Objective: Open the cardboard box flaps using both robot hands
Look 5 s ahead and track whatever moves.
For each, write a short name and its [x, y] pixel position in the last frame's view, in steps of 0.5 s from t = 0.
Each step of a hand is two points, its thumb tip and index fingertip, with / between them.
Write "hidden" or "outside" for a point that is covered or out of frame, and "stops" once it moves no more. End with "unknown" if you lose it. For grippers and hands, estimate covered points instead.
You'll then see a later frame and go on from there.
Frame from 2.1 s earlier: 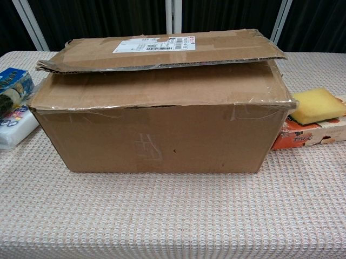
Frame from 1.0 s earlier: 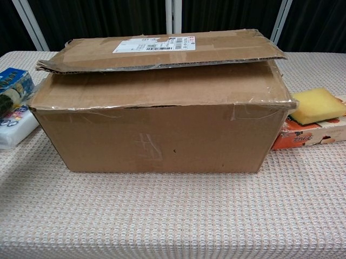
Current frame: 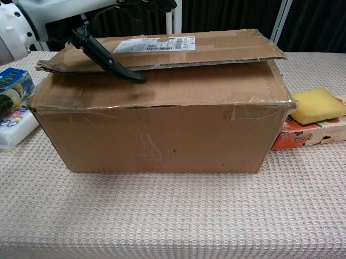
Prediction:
left robot hand: [145, 80]/[174, 7] [147, 76]/[173, 1] [143, 55]/[167, 0] outside outside outside outside outside outside outside outside
right robot hand: outside outside outside outside outside outside outside [299, 53]/[300, 1] [200, 39]/[177, 5] [171, 23]/[143, 12] [171, 19]/[143, 21]

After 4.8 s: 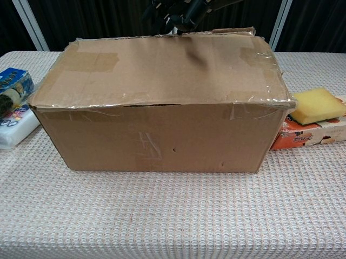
cardboard box: [163, 101] [163, 102] [163, 102] [163, 103] [163, 103] [164, 105] [164, 106] [164, 106] [167, 105] [176, 104] [178, 104]
right robot hand: [171, 18]/[143, 20] [170, 19]/[144, 23] [173, 7]/[145, 13] outside outside [201, 13]/[176, 0] [197, 29]/[155, 30] [183, 53]/[139, 66] [192, 51]/[165, 75] [199, 22]/[180, 50] outside

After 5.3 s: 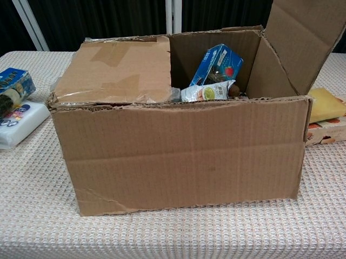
left robot hand: outside outside outside outside [199, 91]/[232, 68] [178, 98]/[197, 79] [162, 86]/[170, 72] [145, 46]/[150, 40] [123, 0]/[131, 5] outside outside

